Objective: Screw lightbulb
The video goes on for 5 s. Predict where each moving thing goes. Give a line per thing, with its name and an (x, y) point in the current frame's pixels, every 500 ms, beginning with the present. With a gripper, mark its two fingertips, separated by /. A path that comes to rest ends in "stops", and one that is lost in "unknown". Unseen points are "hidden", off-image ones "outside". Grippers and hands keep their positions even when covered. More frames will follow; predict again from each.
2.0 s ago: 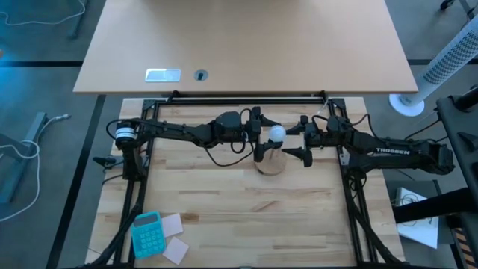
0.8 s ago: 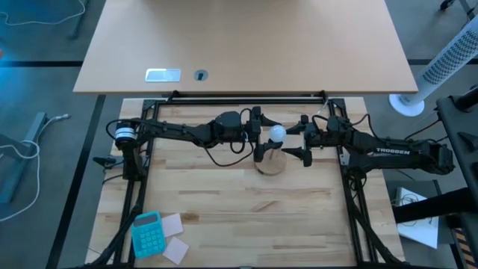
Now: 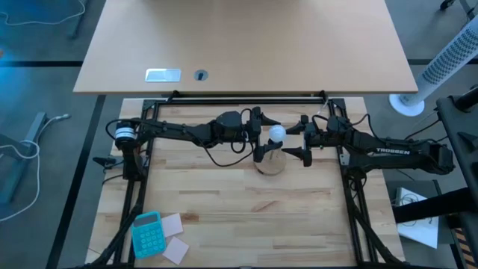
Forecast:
robot's left gripper: (281, 124)/(282, 144) (278, 125)/(280, 145) (277, 128)/(278, 147) (265, 129)/(266, 148) (255, 130)/(257, 149) (255, 134)/(256, 152) (255, 138)/(256, 155) (253, 133)/(256, 150) (252, 131)/(256, 148) (250, 129)/(256, 145) (250, 128)/(255, 144)
robot's right gripper: (282, 148)/(281, 132) (283, 146)/(283, 130) (286, 144)/(285, 128) (287, 135)/(287, 118) (280, 133)/(275, 115) (279, 123)/(271, 107) (276, 125)/(264, 110) (283, 132)/(270, 119) (282, 130)/(270, 116) (282, 128)/(274, 111) (279, 135)/(273, 117)

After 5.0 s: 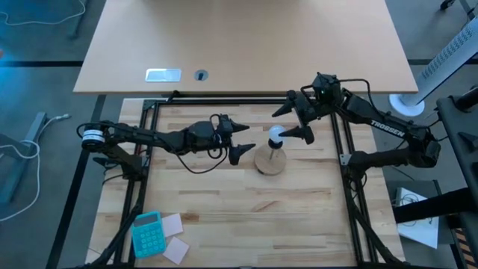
robot's left gripper: (250, 128)/(255, 144) (249, 126)/(255, 142) (253, 131)/(257, 148) (260, 131)/(264, 148) (266, 133)/(271, 150) (276, 135)/(278, 152) (277, 139)/(278, 153) stops
robot's right gripper: (279, 135)/(273, 117) (278, 140)/(272, 122) (278, 142)/(271, 125) stops

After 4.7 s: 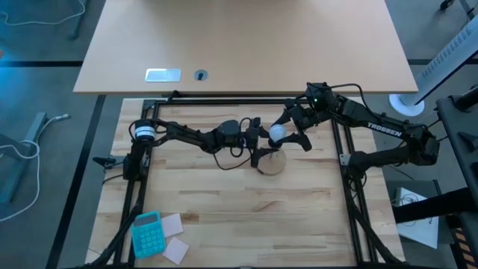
white light bulb: (277, 134) (277, 131) (278, 129) (279, 123) (281, 111) (283, 99) (286, 90) (289, 86) (287, 87) (288, 89) (290, 94)
lamp with round wooden base: (270, 158) (271, 156) (271, 154) (271, 148) (269, 137) (266, 126) (265, 118) (266, 114) (265, 116) (267, 117) (271, 121)
robot's left gripper: (279, 138)/(278, 150) (278, 141)/(278, 151) (280, 141)/(280, 148) (279, 131)/(280, 138) (280, 119)/(282, 126) (279, 105)/(282, 112) (277, 94)/(281, 101) (277, 94)/(281, 100) (276, 95)/(281, 101) (276, 96)/(280, 102) (281, 103)/(284, 110)
robot's right gripper: (277, 140)/(272, 127) (277, 140)/(272, 127) (277, 140)/(272, 127) (275, 130)/(273, 116) (273, 117)/(275, 103) (273, 101)/(279, 88) (275, 93)/(283, 84) (275, 95)/(283, 84) (274, 100)/(283, 87) (278, 100)/(286, 85) (281, 105)/(288, 88)

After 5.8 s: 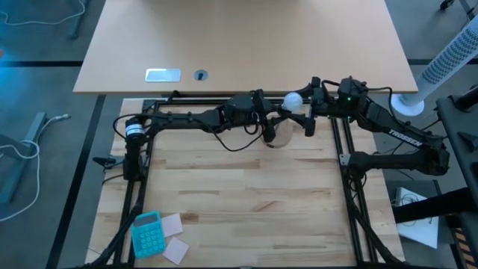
white light bulb: (293, 102) (294, 106) (294, 107) (295, 107) (292, 113) (291, 119) (291, 119) (291, 120) (290, 114) (288, 110) (286, 108)
lamp with round wooden base: (278, 129) (279, 133) (280, 134) (280, 136) (276, 141) (273, 146) (272, 147) (269, 147) (267, 141) (264, 136) (261, 133)
robot's left gripper: (285, 109)/(287, 116) (287, 114)/(288, 121) (288, 115)/(289, 123) (288, 116)/(289, 124) (285, 123)/(286, 130) (285, 130)/(285, 137) (284, 130)/(285, 137) (284, 133)/(284, 140) (281, 123)/(283, 130) (277, 117)/(279, 124) (274, 114)/(277, 121)
robot's right gripper: (284, 113)/(287, 94) (287, 114)/(289, 94) (287, 113)/(289, 94) (286, 111)/(288, 97) (284, 119)/(284, 105) (283, 125)/(283, 112) (283, 126)/(282, 113) (283, 129)/(282, 115) (280, 119)/(282, 107) (274, 114)/(278, 103) (275, 112)/(279, 101)

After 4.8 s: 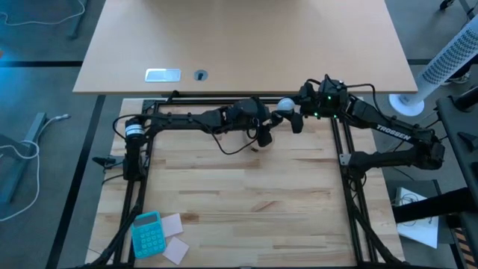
lamp with round wooden base: (261, 133) (261, 133) (260, 130) (259, 125) (259, 125) (263, 131) (268, 135) (272, 137) stops
robot's left gripper: (275, 115)/(278, 122) (274, 114)/(277, 121) (273, 112)/(276, 119) (271, 106)/(274, 113) (271, 112)/(274, 119) (278, 115)/(281, 121) (278, 116)/(281, 122) (279, 119)/(282, 127) stops
robot's right gripper: (275, 112)/(279, 102) (275, 113)/(279, 101) (275, 110)/(281, 99) (276, 103)/(283, 95) (275, 104)/(282, 96) (276, 104)/(282, 95) (277, 107)/(283, 97) (275, 110)/(281, 98) (273, 113)/(277, 100) (272, 115)/(275, 102) (270, 116)/(274, 104)

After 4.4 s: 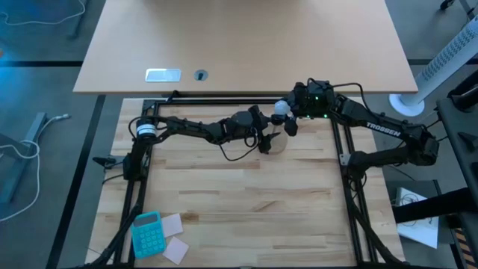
robot's right gripper: (272, 115)/(276, 102) (270, 117)/(274, 104) (271, 115)/(274, 103) (271, 116)/(276, 100) (271, 116)/(277, 100) (273, 115)/(278, 98) (274, 114)/(279, 98) (274, 114)/(279, 98) (275, 114)/(279, 97) (284, 110)/(282, 94) (286, 110)/(278, 97)

